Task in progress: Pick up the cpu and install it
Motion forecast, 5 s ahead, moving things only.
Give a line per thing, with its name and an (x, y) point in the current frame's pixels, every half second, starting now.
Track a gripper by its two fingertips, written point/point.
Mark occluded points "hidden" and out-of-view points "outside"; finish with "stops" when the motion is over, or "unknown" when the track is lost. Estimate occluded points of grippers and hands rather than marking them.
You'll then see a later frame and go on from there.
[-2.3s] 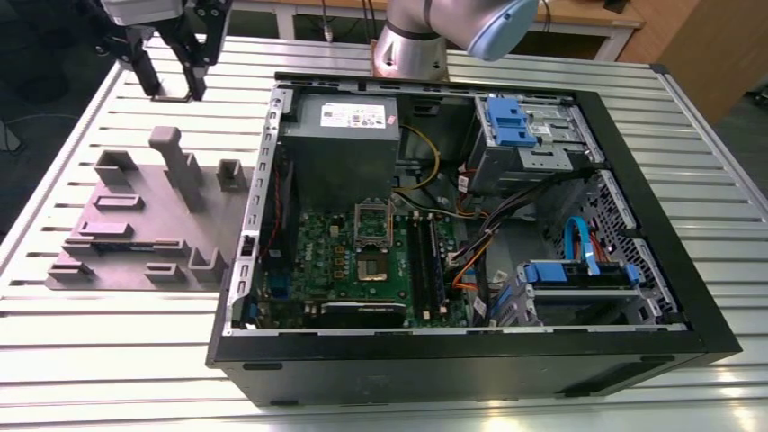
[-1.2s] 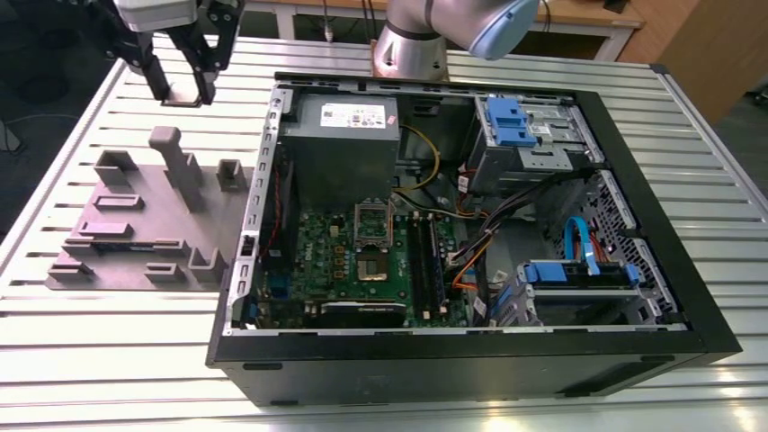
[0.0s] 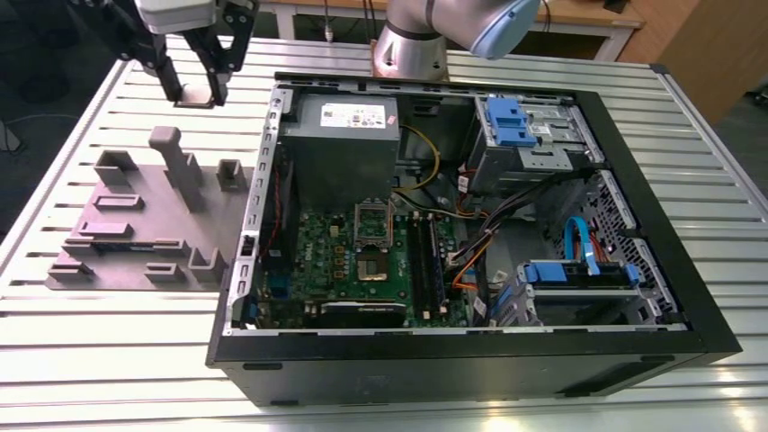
square silver CPU: (196, 97) (196, 97) (197, 97) (198, 97) (200, 97) (206, 97) (210, 97) (217, 98) stops
gripper: (220, 103)/(180, 100) (221, 103)/(181, 100) (223, 103)/(183, 100) (223, 103)/(183, 100) (225, 103)/(185, 100) (229, 104)/(189, 100) (235, 104)/(195, 101) (242, 104)/(202, 101) stops

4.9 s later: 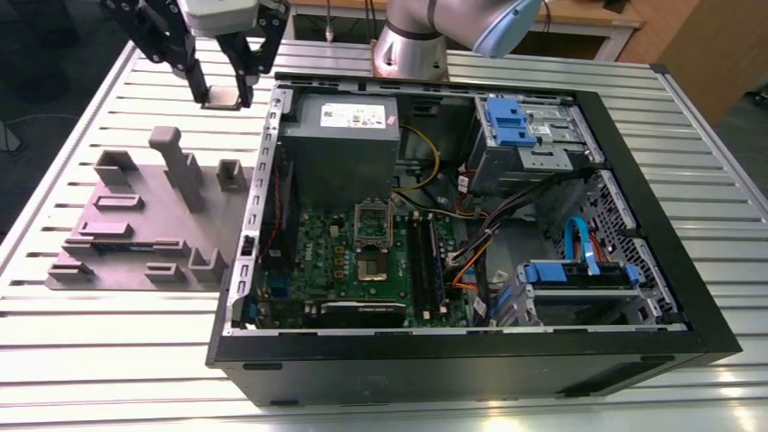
square silver CPU: (222, 98) (225, 101) (232, 106) (246, 114) (261, 120) (275, 125) (289, 129) (300, 134) (303, 139) (306, 143) (312, 146)
gripper: (247, 105)/(207, 102) (246, 108)/(206, 105) (257, 112)/(217, 109) (274, 117)/(235, 114) (277, 129)/(237, 126) (292, 135)/(253, 132) (314, 138)/(275, 135) (323, 141)/(284, 138) (325, 146)/(286, 143) (326, 152)/(286, 149) (332, 153)/(293, 150)

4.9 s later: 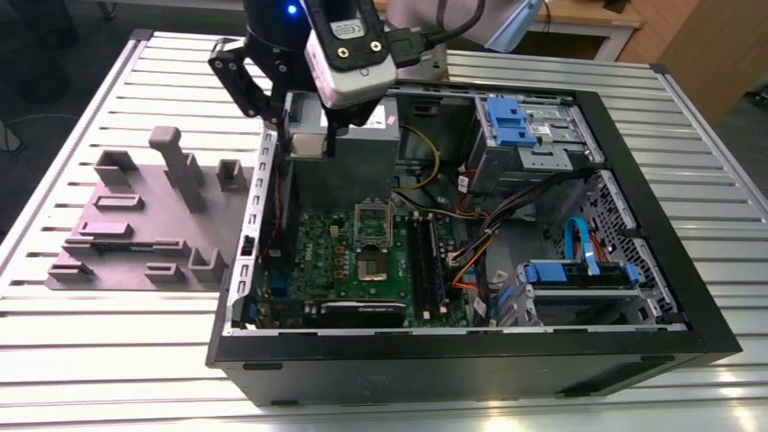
square silver CPU: (308, 145) (325, 147) (341, 149) (357, 150) (374, 152) (379, 152) (380, 152) (380, 153) (379, 157) (379, 161) (378, 166)
gripper: (330, 153)/(291, 150) (344, 154)/(304, 151) (361, 156)/(322, 153) (377, 157)/(339, 154) (395, 159)/(357, 156) (401, 159)/(363, 156) (401, 159)/(363, 156) (401, 159)/(363, 156) (400, 163)/(362, 160) (399, 169)/(362, 166) (397, 171)/(360, 168)

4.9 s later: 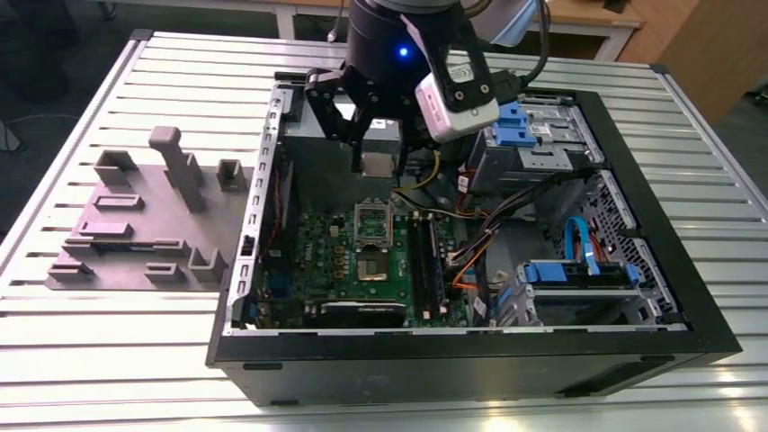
square silver CPU: (378, 166) (378, 166) (377, 166) (377, 167) (377, 171) (376, 176) (376, 181) (376, 185) (375, 187) stops
gripper: (397, 171)/(360, 168) (397, 171)/(360, 168) (397, 171)/(360, 168) (397, 172)/(360, 169) (396, 176)/(360, 173) (395, 182)/(360, 179) (395, 188)/(359, 186) (394, 190)/(359, 188) stops

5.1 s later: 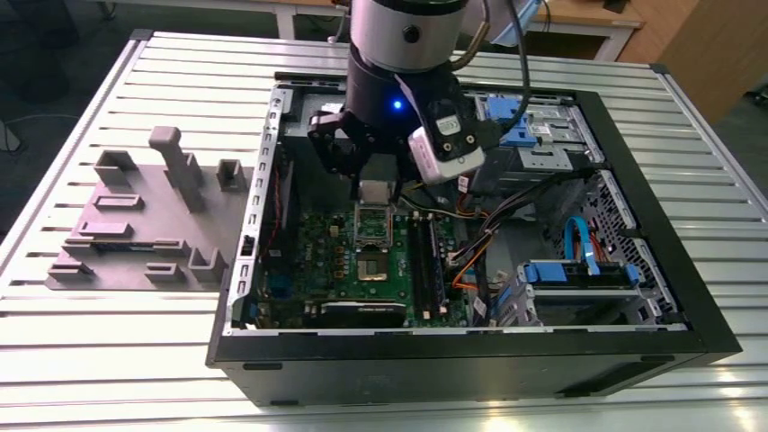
square silver CPU: (374, 192) (374, 197) (374, 202) (374, 206) (376, 209) (378, 212) (377, 216) (377, 221) (377, 227) (376, 231) (376, 237)
gripper: (393, 197)/(359, 195) (393, 202)/(359, 200) (392, 207)/(359, 205) (391, 210)/(359, 208) (394, 213)/(362, 211) (396, 217)/(364, 215) (396, 221)/(364, 220) (395, 226)/(364, 224) (394, 230)/(363, 228) (394, 235)/(363, 234) (393, 240)/(363, 239)

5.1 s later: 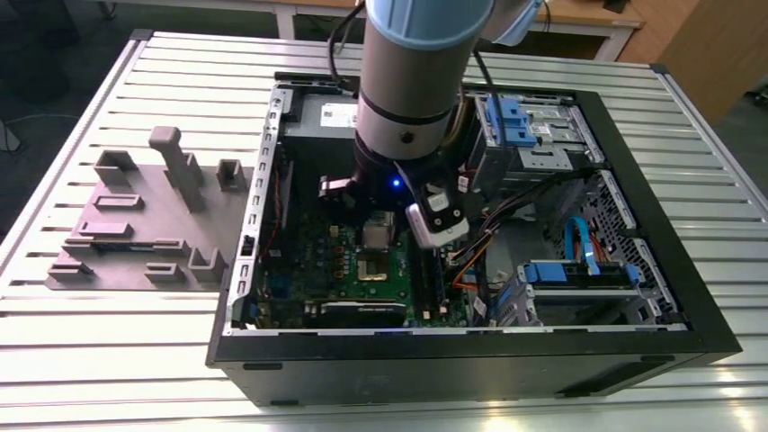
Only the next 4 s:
square silver CPU: (376, 238) (375, 243) (374, 248) (374, 254) (373, 258) stops
gripper: (393, 241)/(363, 240) (393, 247)/(363, 246) (392, 251)/(363, 250) (392, 257)/(363, 256) (391, 262)/(362, 262) stops

